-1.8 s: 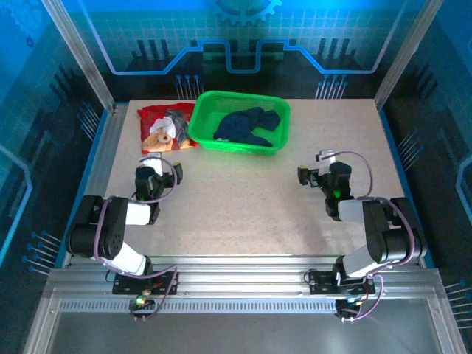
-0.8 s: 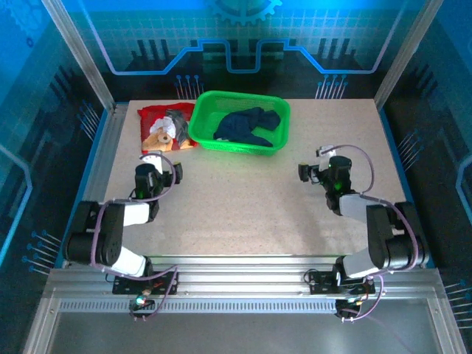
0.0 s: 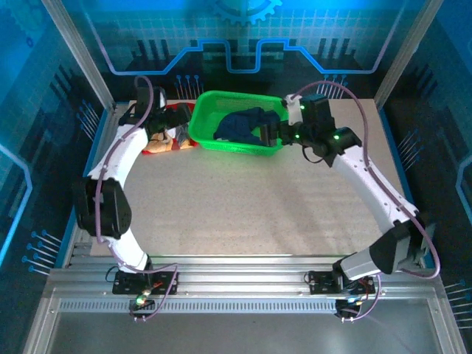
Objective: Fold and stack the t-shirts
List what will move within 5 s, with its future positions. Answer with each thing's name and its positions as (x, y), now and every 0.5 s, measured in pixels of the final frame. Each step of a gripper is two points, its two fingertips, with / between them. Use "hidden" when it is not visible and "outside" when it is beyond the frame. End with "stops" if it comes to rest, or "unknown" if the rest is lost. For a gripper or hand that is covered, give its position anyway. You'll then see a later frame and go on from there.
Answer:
green plastic basket: (240, 122) (240, 122) (244, 122) (263, 143) (269, 150) (282, 153) (288, 152) stops
navy Mickey Mouse t-shirt: (245, 126) (245, 126) (249, 126) (265, 149) (271, 157) (286, 161) (296, 155) (240, 74) (218, 134) (200, 182) (200, 182)
robot's left gripper: (162, 123)/(185, 114) (179, 124)/(194, 116) (195, 133)/(203, 129) (211, 152)/(215, 151) (218, 162)/(221, 161) (234, 167)/(237, 165) (235, 163)/(248, 153) (182, 124)/(200, 109) (125, 132)/(144, 112) (167, 171)/(188, 157) (181, 197)/(202, 185)
robot's right gripper: (264, 131)/(290, 125) (242, 130)/(265, 126) (234, 123)/(256, 121) (241, 133)/(264, 132) (254, 153)/(277, 151) (266, 165)/(280, 165) (285, 139)/(286, 139) (247, 57)/(248, 57) (193, 90)/(194, 90) (224, 166)/(247, 154) (269, 193)/(284, 174)

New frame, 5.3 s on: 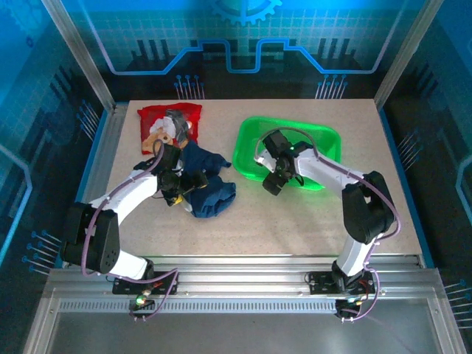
green plastic basket: (287, 152) (318, 146) (349, 139) (364, 136) (358, 136) stops
navy Mickey Mouse t-shirt: (201, 181) (204, 180) (207, 178) (211, 177) (216, 176) (216, 176) (216, 176) (215, 174) (214, 154) (219, 126) (245, 104)
robot's left gripper: (183, 198)/(204, 186) (187, 198)/(204, 187) (196, 197)/(214, 188) (211, 190)/(230, 180) (182, 163)/(200, 149) (182, 174)/(197, 163) (181, 162)/(195, 151) (190, 156)/(192, 155) (185, 123)/(185, 122) (163, 68)/(163, 68) (192, 16)/(192, 16)
robot's right gripper: (273, 187)/(287, 168) (285, 162)/(288, 160) (320, 135)/(324, 135) (315, 129)/(333, 129) (264, 140)/(283, 137) (240, 174)/(257, 175) (235, 179)/(252, 180) (238, 180)/(241, 180) (250, 144)/(251, 144) (275, 95)/(275, 95) (321, 31)/(321, 31)

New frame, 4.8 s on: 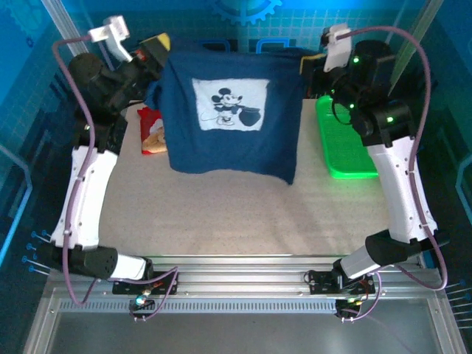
navy Mickey Mouse t-shirt: (230, 109) (266, 97) (238, 147) (226, 167) stops
robot's left gripper: (165, 37)/(165, 37) (200, 29)/(201, 28) (143, 153)/(157, 141) (176, 163)/(193, 154) (196, 202)/(212, 195) (203, 203)/(213, 201) (190, 197)/(190, 197) (172, 201)/(175, 199) (167, 171)/(182, 161) (182, 178)/(193, 173) (182, 182)/(190, 178)
robot's right gripper: (305, 60)/(305, 60) (308, 41)/(308, 41) (191, 194)/(202, 184) (253, 146)/(275, 140) (285, 175)/(304, 177) (288, 174)/(306, 177) (291, 175)/(302, 178) (299, 176)/(300, 176) (303, 179)/(305, 179) stops

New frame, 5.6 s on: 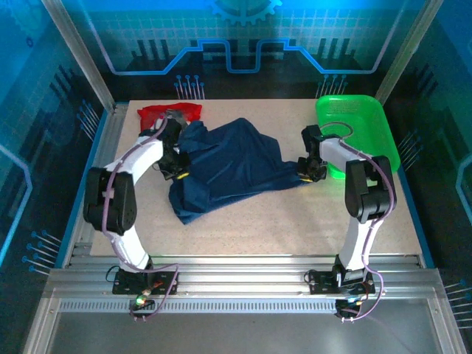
navy Mickey Mouse t-shirt: (224, 167) (222, 165) (221, 162) (220, 161) (218, 159) (217, 131) (237, 137) (233, 142) (223, 122) (242, 154) (246, 165)
robot's left gripper: (184, 175)/(184, 175) (156, 155)/(156, 154) (160, 180)/(161, 179) (162, 180)/(163, 180) (161, 167)/(161, 167) (138, 88)/(138, 88) (116, 42)/(116, 42) (150, 21)/(151, 21) (168, 59)/(168, 59) (213, 120)/(213, 120) (244, 173)/(245, 173)
robot's right gripper: (305, 179)/(307, 179) (306, 174)/(308, 174) (293, 172)/(304, 177) (272, 194)/(283, 198) (283, 185)/(284, 185) (315, 110)/(315, 110) (348, 88)/(348, 88) (330, 67)/(330, 67) (323, 109)/(323, 109) (313, 158)/(313, 158) (309, 170)/(309, 170)

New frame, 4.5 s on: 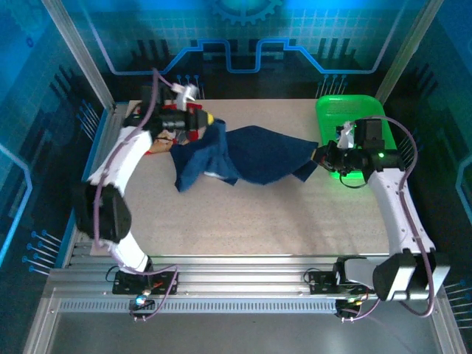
navy Mickey Mouse t-shirt: (242, 154) (246, 165) (246, 165) (246, 165) (246, 165) (246, 165) (246, 165) (246, 165) (245, 161) (244, 146) (243, 131)
robot's left gripper: (212, 118)/(212, 118) (244, 173)/(245, 173) (217, 158)/(222, 158) (212, 162)/(228, 157) (228, 159)/(241, 156) (228, 164)/(239, 164) (231, 164)/(235, 164) (229, 156)/(231, 156) (213, 151)/(214, 151) (143, 106)/(143, 106) (126, 27)/(126, 27)
robot's right gripper: (313, 158)/(313, 158) (309, 170)/(309, 170) (307, 172)/(307, 172) (305, 170)/(305, 170) (303, 170)/(303, 170) (302, 171)/(302, 171) (302, 171)/(302, 171) (302, 170)/(302, 170) (302, 160)/(302, 160) (334, 112)/(334, 112) (358, 66)/(358, 66)

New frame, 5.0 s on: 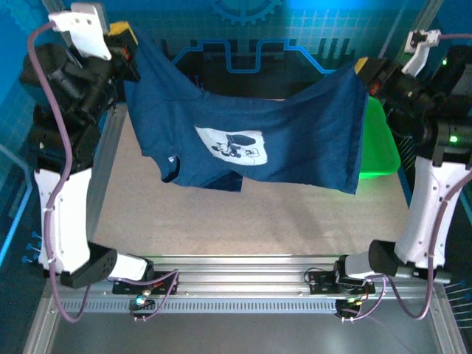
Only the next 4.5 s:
navy Mickey Mouse t-shirt: (243, 131) (244, 115) (247, 59) (245, 95) (243, 132) (243, 146) stops
robot's left gripper: (126, 25)/(126, 25) outside outside (139, 49)/(139, 49) (129, 194)/(145, 185) (145, 194)/(163, 175) (163, 203)/(175, 187) (169, 206)/(172, 201) stops
robot's right gripper: (358, 65)/(358, 65) (345, 22)/(345, 22) (358, 3)/(358, 3) (356, 58)/(356, 58) (331, 175)/(338, 184) (316, 181)/(329, 192) (313, 177)/(325, 186) (311, 173)/(323, 180) (309, 178)/(323, 185) (305, 187)/(318, 194)

